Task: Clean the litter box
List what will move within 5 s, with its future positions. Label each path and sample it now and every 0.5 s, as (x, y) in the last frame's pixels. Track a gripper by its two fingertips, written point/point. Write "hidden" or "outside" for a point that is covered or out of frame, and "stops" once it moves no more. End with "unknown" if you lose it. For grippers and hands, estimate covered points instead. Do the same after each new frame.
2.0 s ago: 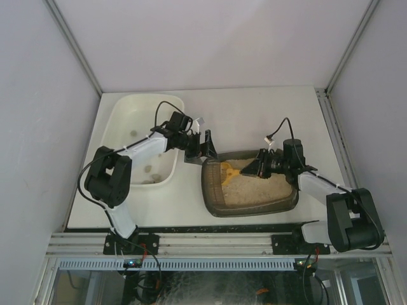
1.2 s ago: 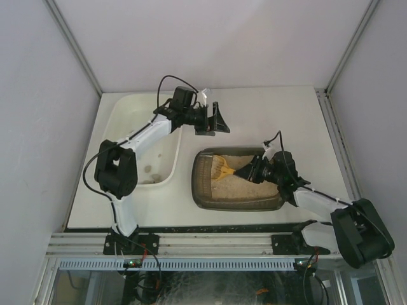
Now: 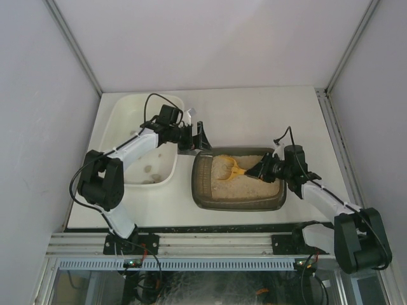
yellow slotted scoop: (237, 170) (230, 169) (227, 163) (228, 162) (233, 168) (241, 172) (245, 171) (247, 169) (246, 165) (248, 167) (248, 168)
grey litter clumps: hidden hidden hidden hidden (220, 165) (228, 168) (231, 166) (233, 165) stops
robot's right gripper: (246, 173)/(247, 174) (237, 171)/(239, 172) (231, 164)/(232, 164) (237, 162)/(238, 163) (243, 169)/(244, 170) (252, 175)/(253, 175) (256, 173)/(257, 174) (259, 173)/(260, 174) (259, 168)/(260, 169) (261, 172)/(262, 173) (263, 176)/(264, 177)

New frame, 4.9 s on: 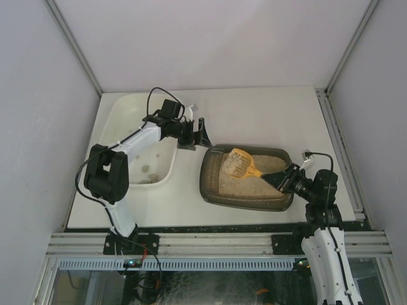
yellow slotted scoop: (249, 168) (247, 166) (246, 161) (247, 157) (248, 159) (252, 160) (251, 161) (249, 161) (248, 161) (242, 160) (208, 143)
grey litter clumps: (234, 163) (233, 160) (235, 156) (239, 156) (241, 160) (246, 161) (243, 163) (240, 163) (238, 162) (231, 162) (197, 147)
robot's left gripper: (196, 149)/(212, 147) (194, 156)/(209, 154) (193, 156)/(209, 154) (193, 156)/(208, 155) (193, 156)/(208, 155) (193, 157)/(208, 155) (193, 156)/(208, 155) (193, 157)/(208, 156) (191, 130)/(208, 130) (151, 81)/(171, 83) (98, 117)/(117, 111)
robot's right gripper: (262, 175)/(264, 176) (261, 180)/(262, 181) (264, 174)/(264, 174) (266, 171)/(266, 171) (266, 173)/(266, 173) (269, 173)/(269, 174) (268, 174)/(268, 175) (264, 176)/(264, 177) (269, 173)/(269, 174) (261, 171)/(262, 172) (231, 150)/(232, 151)

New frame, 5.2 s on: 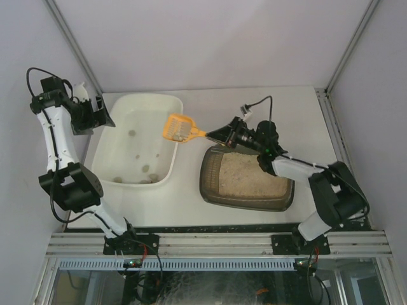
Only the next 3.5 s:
yellow slotted scoop: (190, 131) (163, 135) (156, 152) hidden hidden (237, 165) (243, 178) (245, 176)
grey litter clumps: (179, 137) (153, 143) (150, 164) (157, 175) (164, 173) stops
robot's left gripper: (93, 132)/(113, 125) (82, 135)/(102, 127) (81, 137)/(102, 129) (80, 136)/(101, 128) (80, 137)/(101, 130) (83, 136)/(104, 128) (86, 136)/(105, 128) (89, 139)/(108, 130)
robot's right gripper: (206, 135)/(207, 136) (179, 136)/(180, 136) (164, 146)/(166, 145) (169, 169)/(170, 166) (191, 146)/(194, 143) (240, 155)/(243, 155) (256, 182)/(259, 182) (246, 169)/(259, 172)

